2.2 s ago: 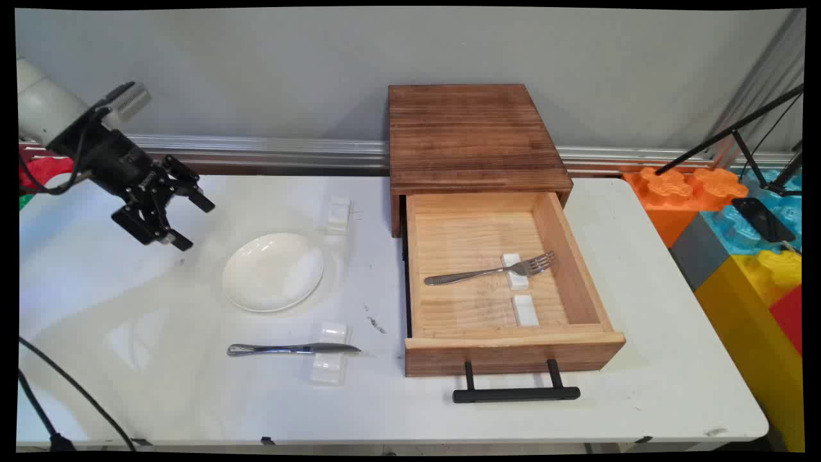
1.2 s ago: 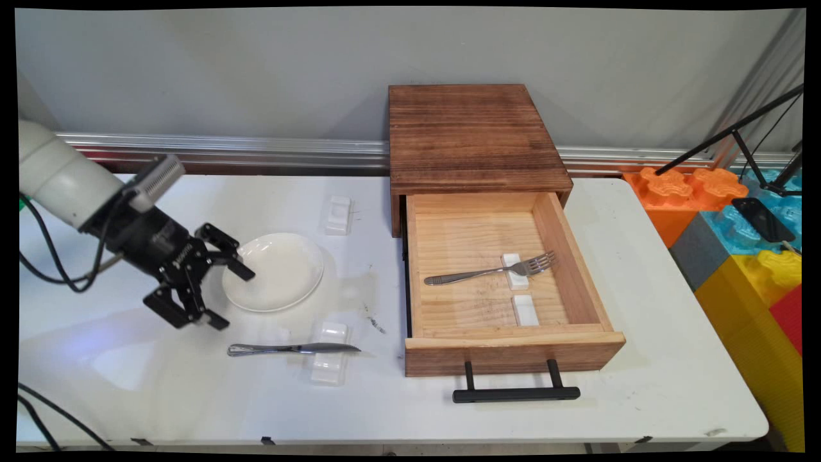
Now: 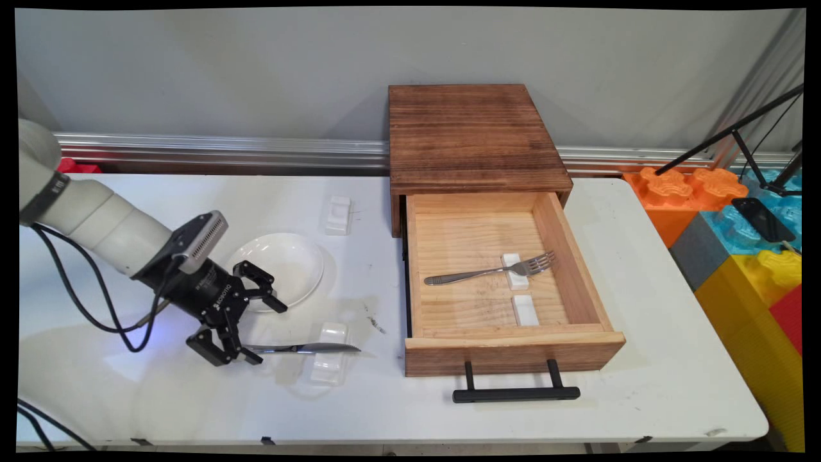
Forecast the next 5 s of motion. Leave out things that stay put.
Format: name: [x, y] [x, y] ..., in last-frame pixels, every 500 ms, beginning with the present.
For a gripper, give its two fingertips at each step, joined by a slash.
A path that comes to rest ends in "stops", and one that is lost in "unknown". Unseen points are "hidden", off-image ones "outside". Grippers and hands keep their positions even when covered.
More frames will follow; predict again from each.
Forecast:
silver table knife: [295, 349] [295, 349] [295, 349] [295, 349] [295, 349] [294, 349] [293, 346] [293, 325] [293, 285] [303, 249] [336, 221]
black robot gripper: [259, 361]/[283, 309] [266, 367]/[290, 315] [272, 370]/[294, 319] [278, 372]/[299, 321] [283, 371]/[301, 324] [293, 358]/[299, 342] [295, 353]/[299, 343] [294, 333]/[298, 323] [292, 293]/[296, 283] [301, 257]/[306, 248] [333, 230]/[339, 222]

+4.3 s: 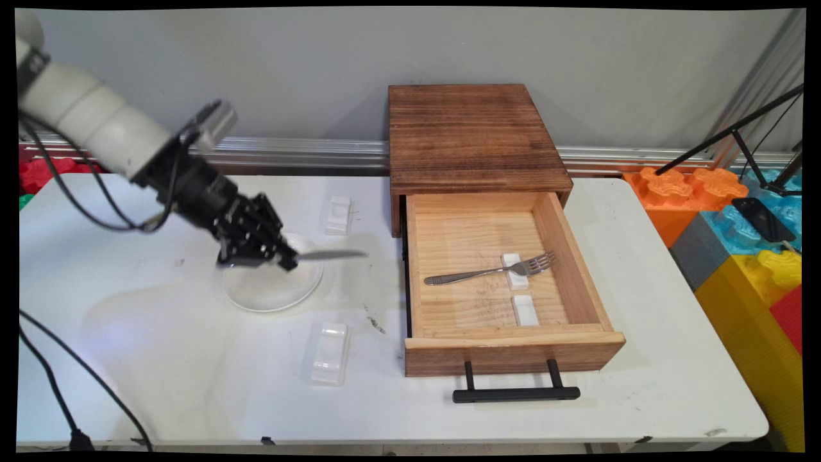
silver table knife: [293, 258] [325, 230] [358, 202] [391, 182] [430, 196] [464, 220] [489, 243] [508, 263] [522, 276] [520, 292] [513, 302]
black robot gripper: [290, 266]/[295, 257] [322, 239]/[328, 231] [355, 212]/[361, 204] [389, 192]/[395, 185] [429, 206]/[435, 199] [464, 229]/[469, 223] [490, 253]/[494, 246] [509, 273]/[513, 266] [522, 286]/[526, 280] [521, 302]/[525, 295] [512, 312]/[516, 304]

